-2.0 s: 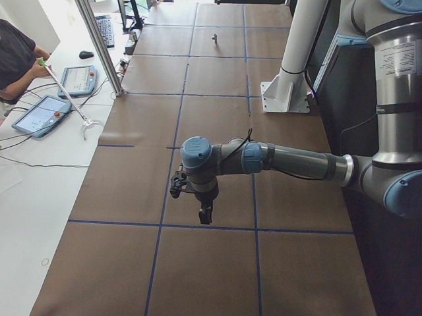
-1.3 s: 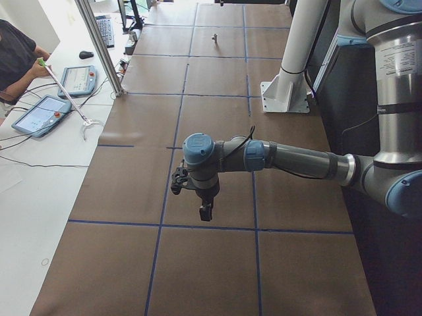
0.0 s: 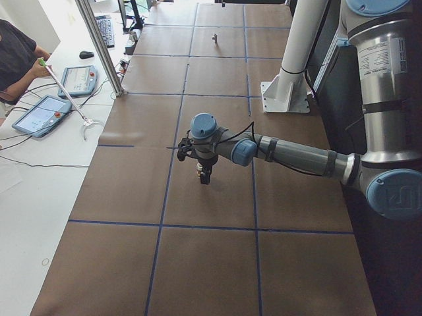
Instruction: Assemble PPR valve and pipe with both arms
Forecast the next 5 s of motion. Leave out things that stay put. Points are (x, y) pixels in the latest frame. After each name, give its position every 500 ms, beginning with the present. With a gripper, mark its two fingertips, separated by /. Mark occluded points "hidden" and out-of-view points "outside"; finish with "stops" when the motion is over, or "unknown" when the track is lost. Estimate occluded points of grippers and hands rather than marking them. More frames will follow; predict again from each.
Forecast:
white PPR valve with red handle: (201, 171) (201, 171) (201, 171) (201, 169) (200, 168) (201, 157) (204, 124) (205, 103) (208, 88) (212, 89) (212, 90)
robot's left gripper: (207, 182)/(212, 163) (202, 173)/(205, 157) (200, 174)/(203, 159) (201, 173)/(204, 158) (202, 169)/(203, 163) (199, 161)/(201, 155) (202, 125)/(203, 119) (208, 95)/(209, 90) (209, 86)/(210, 82) (213, 86)/(214, 82) (214, 86)/(215, 82)

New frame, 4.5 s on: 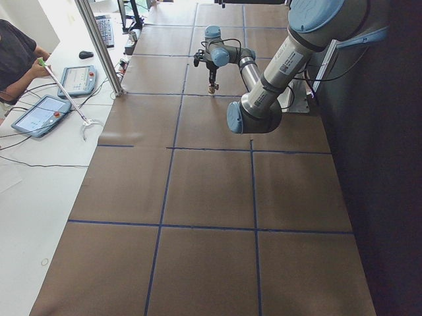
robot's left gripper: (213, 86)/(214, 82) (214, 86)/(215, 82) (214, 87)/(215, 83) (214, 88)/(215, 84) (214, 88)/(215, 81) (212, 84)/(214, 73) (211, 88)/(213, 76) stops
robot's right gripper: (225, 7)/(221, 4) (225, 7)/(221, 4) (225, 8)/(222, 4) (225, 8)/(222, 4) (225, 8)/(222, 4) (222, 11)/(220, 8) (217, 24)/(217, 19) (217, 33)/(216, 27) (219, 38)/(218, 32) (218, 39)/(217, 33) (217, 39)/(216, 35)

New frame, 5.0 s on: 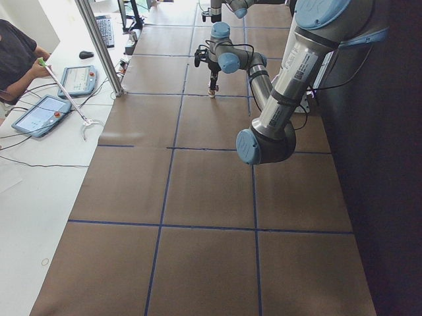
robot's left gripper: (213, 90)/(214, 77) (213, 90)/(214, 77) (213, 90)/(215, 77) (214, 96)/(216, 83) (215, 102)/(216, 89) (215, 108)/(216, 96) stops
robot's right gripper: (217, 39)/(217, 35) (217, 38)/(216, 36) (214, 38)/(214, 37) (211, 52)/(212, 51) (215, 65)/(216, 64) (215, 73)/(217, 72) (214, 75)/(216, 74) (213, 77)/(215, 76) stops

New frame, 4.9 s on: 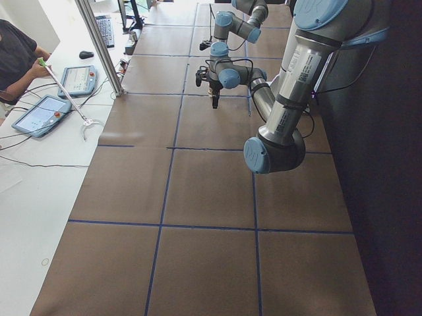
robot's left gripper: (215, 108)/(216, 96) (215, 108)/(217, 96) (215, 107)/(217, 95) (214, 115)/(217, 102) (208, 136)/(214, 122) (202, 167)/(212, 152) (215, 199)/(222, 179) (220, 209)/(226, 188) (217, 212)/(222, 190) (219, 222)/(223, 199) (219, 225)/(223, 201)
robot's right gripper: (213, 79)/(215, 77) (212, 80)/(217, 76) (212, 65)/(219, 62) (214, 44)/(220, 41) (216, 24)/(219, 18) (219, 7)/(220, 2) outside (225, 1)/outside stops

